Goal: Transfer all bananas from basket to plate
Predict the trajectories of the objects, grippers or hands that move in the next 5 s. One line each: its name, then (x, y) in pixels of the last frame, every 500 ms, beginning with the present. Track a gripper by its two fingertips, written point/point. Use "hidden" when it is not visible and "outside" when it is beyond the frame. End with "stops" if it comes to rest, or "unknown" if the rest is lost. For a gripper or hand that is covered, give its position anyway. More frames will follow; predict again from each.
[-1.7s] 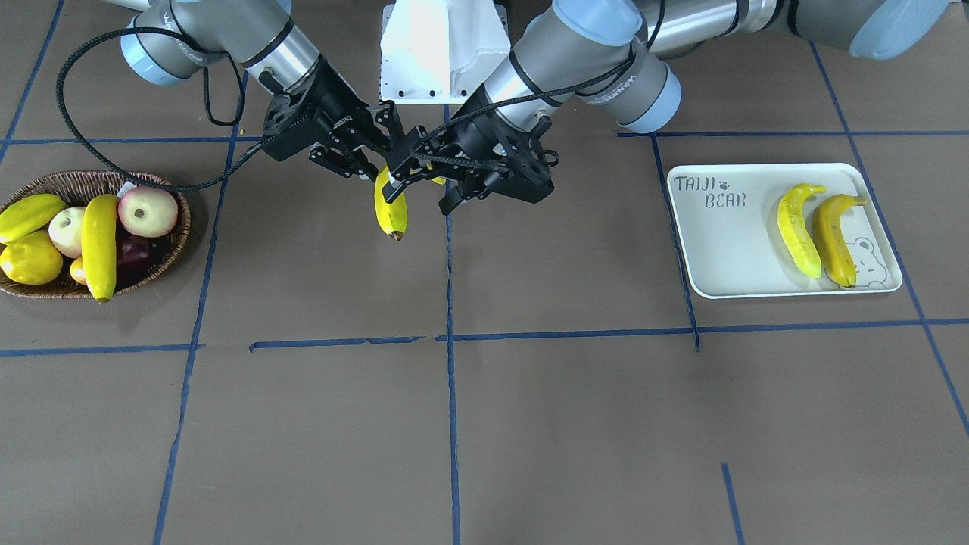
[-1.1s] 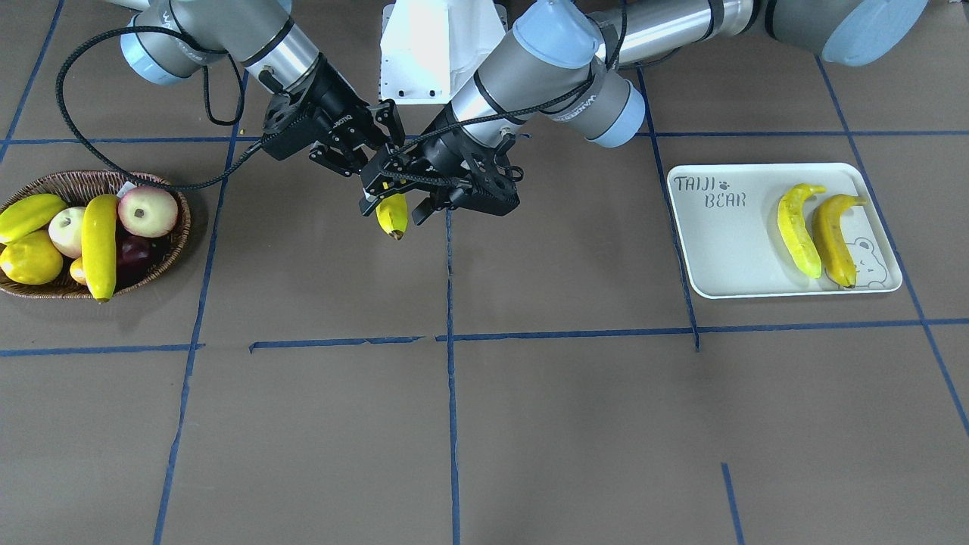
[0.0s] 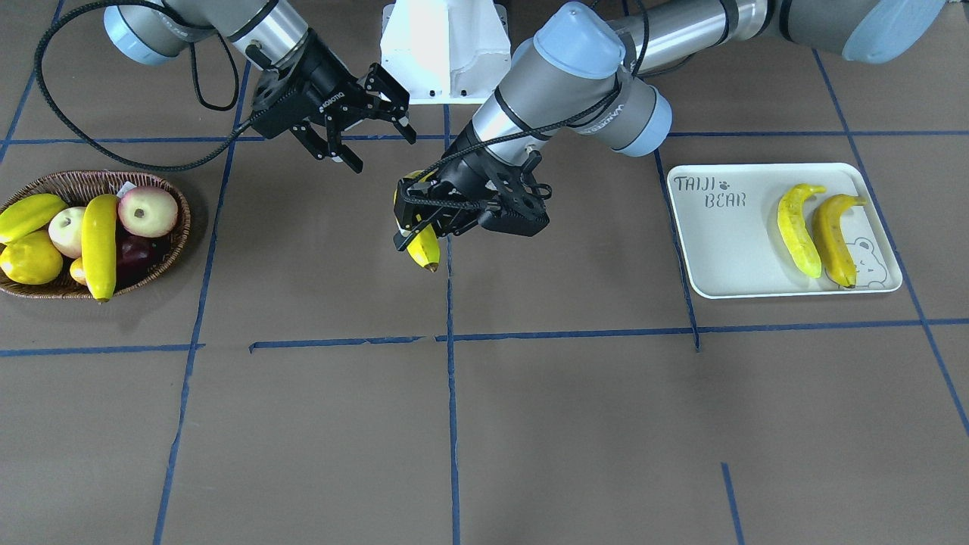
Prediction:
yellow banana: (419, 229) (558, 244) (650, 248) (707, 243) (763, 238) stops
yellow banana: (100, 244) (100, 244) (100, 244) (100, 244) (100, 244) (100, 244) (100, 244) (100, 244) (100, 244) (88, 239) (77, 234)
robot's left gripper: (415, 247)/(396, 245) (561, 283)/(543, 285) (732, 258)/(715, 261) (779, 246)/(761, 250) (790, 245)/(741, 255) (744, 251)/(693, 256) (692, 247)/(641, 252) (664, 243)/(614, 247) (656, 248)/(605, 251) stops
robot's right gripper: (411, 138)/(363, 166) (369, 118)/(318, 145) (319, 143)/(267, 164) (308, 164)/(256, 180) (292, 171)/(239, 186) (195, 173)/(138, 189) (123, 192)/(62, 203) (124, 217)/(64, 226) (131, 220)/(75, 228) (120, 224)/(80, 229) (102, 225)/(78, 228)

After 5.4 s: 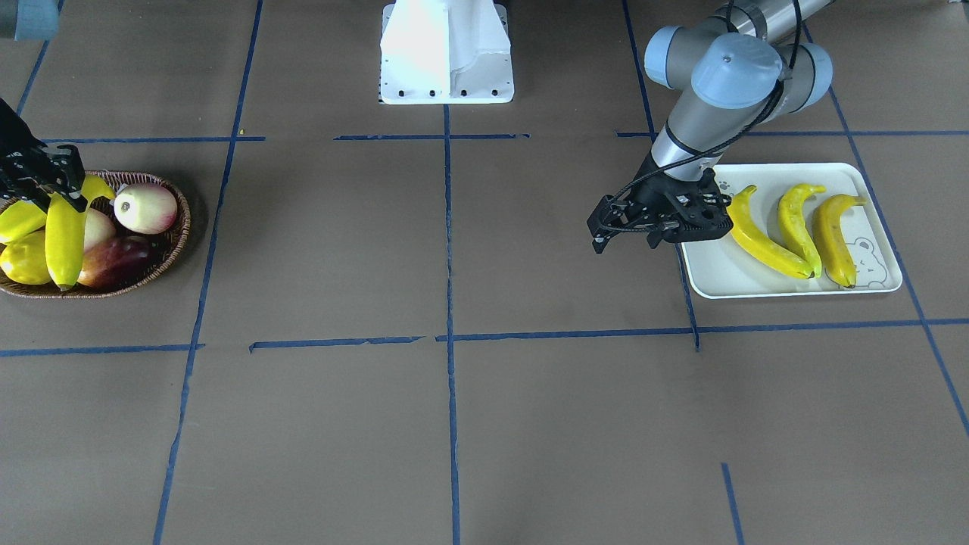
yellow banana: (67, 230) (150, 218) (233, 206) (312, 193) (362, 177) (392, 167) (396, 166) (400, 165) (458, 174) (560, 187) (663, 201)
robot's left gripper: (648, 246)/(598, 249) (639, 244)/(589, 248) (597, 236)/(551, 240) (545, 220)/(504, 221) (488, 216)/(444, 215) (440, 214)/(394, 213) (412, 195)/(369, 193) (394, 197)/(375, 196) (403, 208)/(384, 207) (512, 254)/(495, 257) (668, 238)/(650, 243)
robot's right gripper: (86, 210)/(61, 214) (88, 182)/(65, 191) (206, 179)/(185, 189) (328, 164)/(310, 175) (388, 144)/(371, 156) (404, 136)/(387, 149) (406, 134)/(389, 147) (405, 134)/(388, 147) (409, 111)/(369, 145) (366, 118)/(325, 150) (274, 174)/(223, 195)

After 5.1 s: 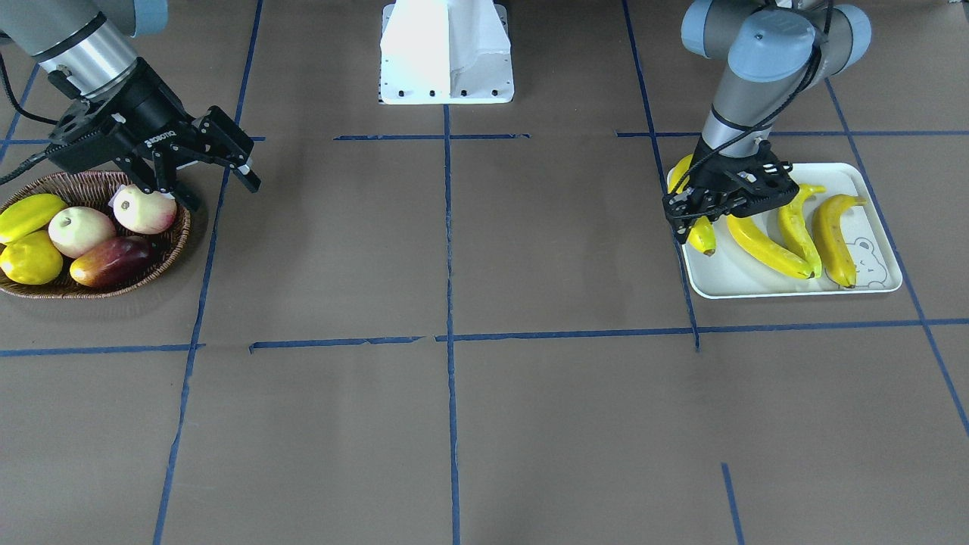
yellow banana: (692, 204) (706, 220) (720, 236) stops
robot's left gripper: (694, 236)/(676, 241) (729, 242)/(711, 249) (756, 252)/(717, 268) (748, 246)/(700, 262) (799, 244)/(742, 249) (938, 238)/(875, 231) outside outside outside outside outside
robot's right gripper: (258, 185)/(204, 205) (238, 196)/(179, 215) (236, 198)/(178, 217) (199, 208)/(137, 224) (87, 226)/(12, 243) outside outside outside outside outside outside

